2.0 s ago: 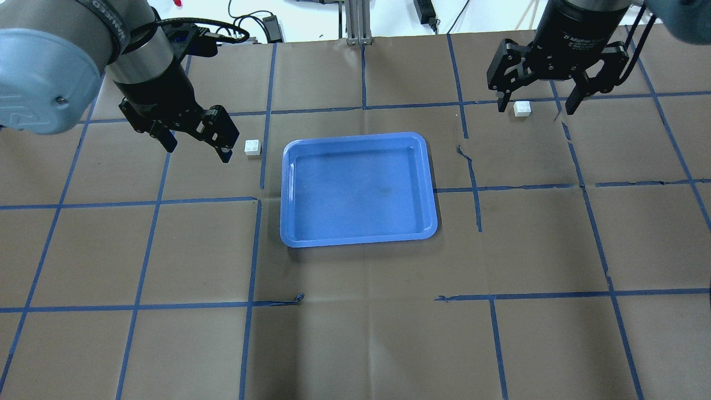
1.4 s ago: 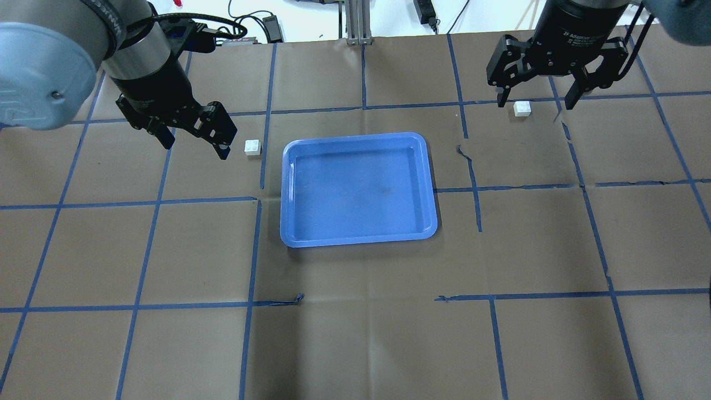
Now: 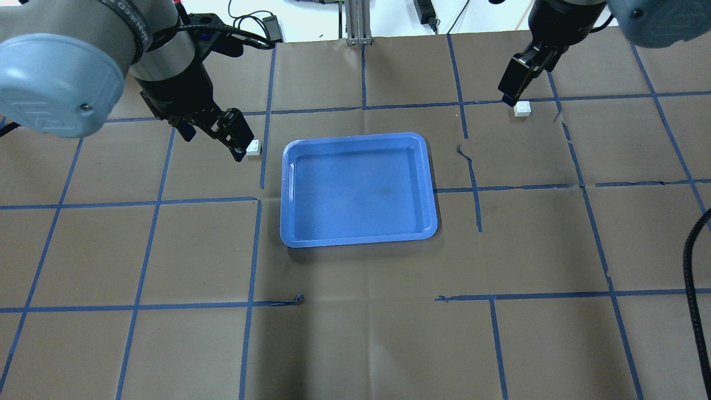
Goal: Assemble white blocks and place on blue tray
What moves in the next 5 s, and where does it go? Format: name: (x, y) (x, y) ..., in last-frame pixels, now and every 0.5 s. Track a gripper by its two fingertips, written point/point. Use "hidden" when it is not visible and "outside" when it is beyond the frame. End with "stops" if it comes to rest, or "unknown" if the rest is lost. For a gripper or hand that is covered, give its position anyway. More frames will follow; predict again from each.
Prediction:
small white block: (252, 148) (252, 148) (252, 148) (252, 148) (252, 148) (252, 148) (252, 148) (251, 145) (250, 141) (249, 137) (285, 142)
robot's left gripper: (193, 138)/(239, 156) (229, 124)/(259, 156) (248, 121)/(266, 156) (259, 121)/(270, 154) (261, 119)/(258, 151) (253, 121)/(245, 151) (250, 119)/(243, 148) (255, 127)/(249, 155) (255, 137)/(252, 152) (250, 133)/(247, 145) (285, 136)/(283, 149)
robot's right gripper: (509, 103)/(544, 72) (545, 96)/(560, 60) (580, 61)/(578, 23) (598, 42)/(588, 7) (571, 65)/(560, 33) (543, 92)/(533, 63) (533, 106)/(526, 77) (528, 119)/(521, 91) (527, 122)/(520, 95) (523, 117)/(519, 100) (522, 113)/(520, 102)

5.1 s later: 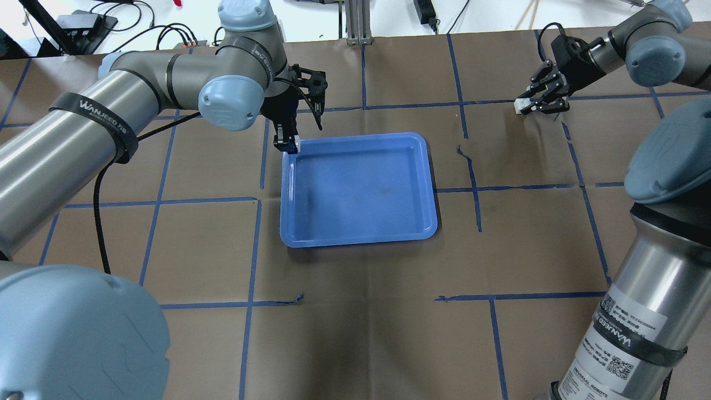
small white block: (292, 143) (318, 158) (342, 176) (345, 183) (345, 187) stops
small white block: (522, 106) (524, 92) (524, 76) (513, 84) (501, 105) (486, 121) (460, 124) (435, 127) (386, 136) (370, 157) (367, 168)
robot's left gripper: (291, 138)/(290, 151) (326, 158)/(327, 170) (341, 170)/(342, 182) (345, 178)/(346, 191) (344, 167)/(347, 199) (340, 163)/(343, 195) (321, 161)/(325, 194) (268, 157)/(274, 192) (210, 156)/(223, 191) (191, 152)/(222, 179) (183, 156)/(224, 174)
robot's right gripper: (523, 112)/(520, 101) (530, 97)/(527, 85) (527, 84)/(523, 72) (501, 103)/(497, 91) (495, 125)/(491, 111) (491, 129)/(487, 115) (467, 129)/(465, 116) (428, 135)/(428, 121) (380, 143)/(381, 129) (364, 164)/(366, 151) (365, 178)/(366, 164)

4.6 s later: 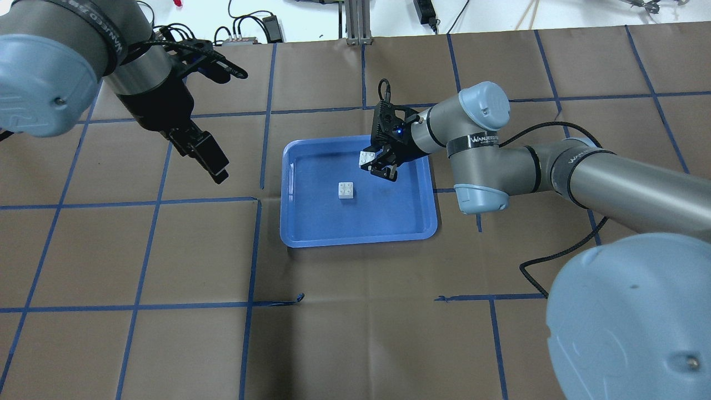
small white block: (368, 160) (366, 170) (365, 180) (363, 185) (363, 186) (362, 187) stops
robot's left gripper: (190, 153)/(222, 178) (182, 156)/(224, 172) (177, 161)/(226, 167) (177, 165)/(227, 170) (174, 161)/(223, 167) (169, 154)/(218, 160) (163, 145)/(213, 150) (160, 143)/(210, 147) (158, 142)/(208, 146) (155, 136)/(206, 140) (154, 134)/(205, 139)
robot's right gripper: (364, 166)/(366, 153) (365, 180)/(367, 166) (363, 190)/(364, 176) (361, 192)/(362, 178) (360, 193)/(362, 180) (360, 194)/(361, 180) (357, 196)/(358, 182) stops

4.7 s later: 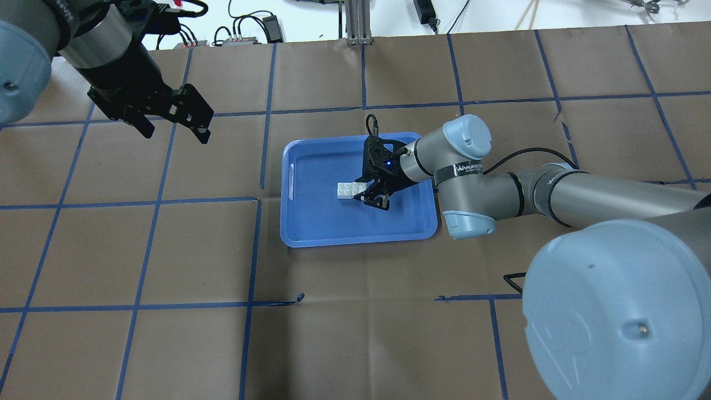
robot's right gripper: (357, 198)/(358, 184) (357, 199)/(358, 186) (357, 200)/(358, 185) (358, 206)/(362, 172) (356, 196)/(363, 162) (367, 182)/(377, 150) (411, 163)/(429, 132) (475, 142)/(512, 121) (501, 119)/(553, 111) (511, 99)/(573, 100) (494, 103)/(557, 109)

